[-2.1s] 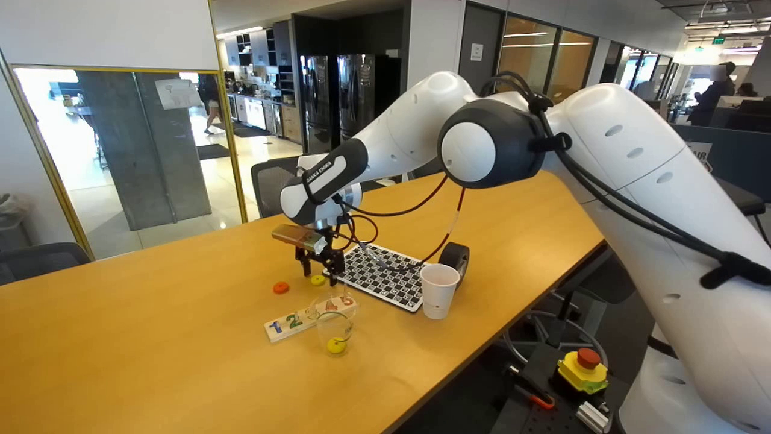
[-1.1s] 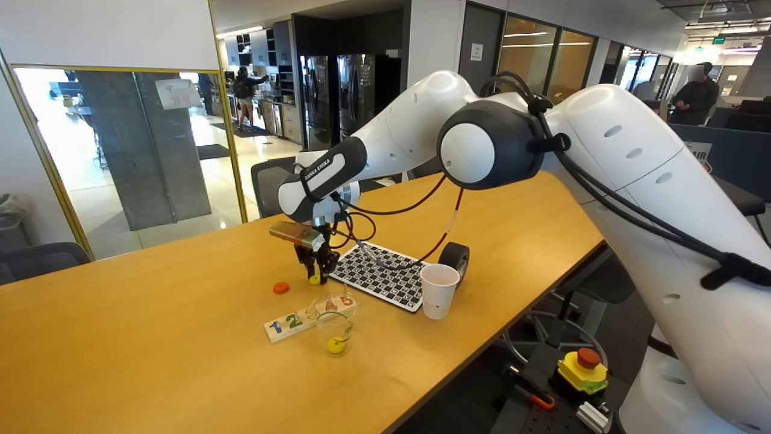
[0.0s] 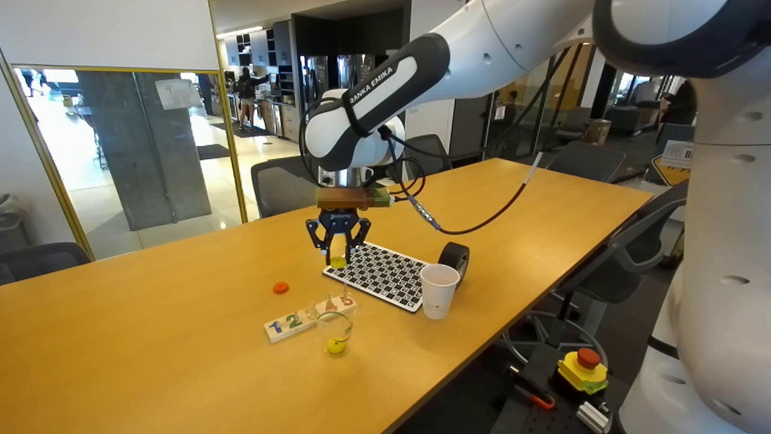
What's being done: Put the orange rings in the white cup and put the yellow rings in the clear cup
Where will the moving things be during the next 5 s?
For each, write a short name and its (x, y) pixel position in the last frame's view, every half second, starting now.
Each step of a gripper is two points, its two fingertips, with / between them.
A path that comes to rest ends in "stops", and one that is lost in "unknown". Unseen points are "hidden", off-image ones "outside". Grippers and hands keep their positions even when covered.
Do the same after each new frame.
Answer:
yellow ring: (339, 263) (349, 285) (348, 301) (346, 316) (344, 329) stops
gripper: (347, 262)/(330, 264) (356, 284)/(340, 289) (356, 296)/(342, 302) (349, 301)/(335, 307) (348, 290)/(323, 301) (338, 252)/(308, 265) (314, 266)/(285, 280) (311, 273)/(283, 288) (303, 274)/(274, 288) (297, 277)/(267, 290) (296, 280)/(266, 292)

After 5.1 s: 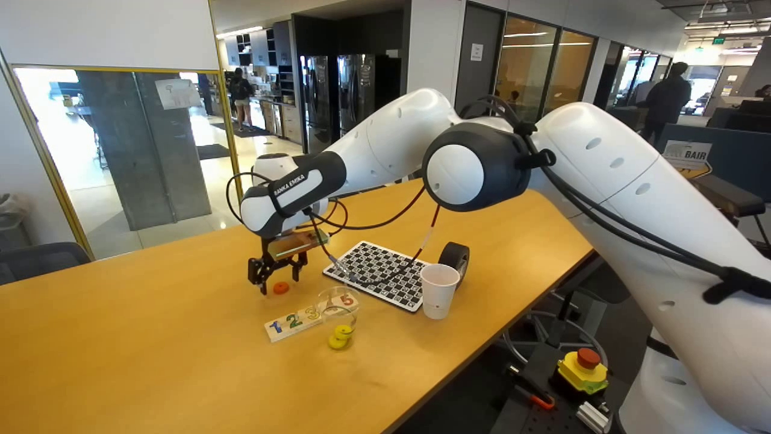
orange ring: (281, 288) (281, 288) (300, 268) (330, 253) (380, 254) (434, 261) (446, 268) (442, 270) hidden hidden hidden
gripper: (296, 280)/(266, 293) (289, 286)/(275, 292) (300, 272)/(286, 277) (335, 250)/(321, 254) (387, 254)/(372, 257) (445, 262)/(429, 264) (457, 270)/(441, 272) (449, 269)/(433, 270) (457, 269)/(427, 270) (482, 247)/(447, 253) (524, 232)/(493, 243)

